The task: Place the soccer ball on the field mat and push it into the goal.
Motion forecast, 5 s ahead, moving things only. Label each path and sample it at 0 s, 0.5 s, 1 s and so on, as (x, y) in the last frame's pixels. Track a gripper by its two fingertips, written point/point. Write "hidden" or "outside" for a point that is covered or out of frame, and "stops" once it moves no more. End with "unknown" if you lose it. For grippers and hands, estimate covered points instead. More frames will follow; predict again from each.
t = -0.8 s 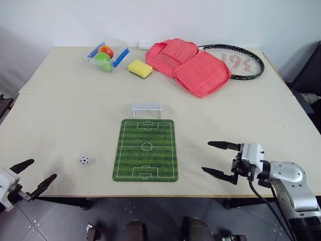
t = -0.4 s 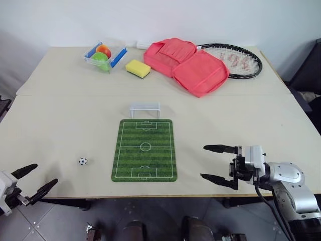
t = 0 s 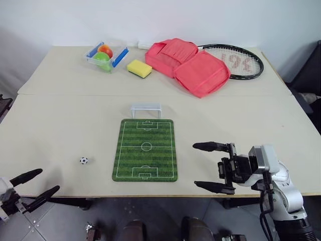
small soccer ball: (84, 161) (82, 162) (92, 157) (125, 165) (147, 171) (150, 169) (153, 166) (153, 166) (153, 165) (154, 151) (156, 121)
left gripper: (42, 170)/(59, 187) (77, 153)/(91, 168) (90, 152)/(98, 161) (126, 161)/(129, 170) (148, 167)/(151, 176) (148, 163)/(151, 175) (145, 159)/(148, 176) (145, 163)/(148, 176) (157, 171)/(158, 178) (164, 159)/(165, 163) (144, 145)/(146, 147)
right gripper: (193, 146)/(194, 182) (195, 149)/(194, 184) (200, 149)/(197, 182) (211, 157)/(211, 190) (215, 162)/(216, 196) (212, 162)/(212, 196) (209, 163)/(209, 196) (214, 163)/(213, 196) (220, 164)/(218, 196) (224, 159)/(217, 187) (227, 143)/(212, 165)

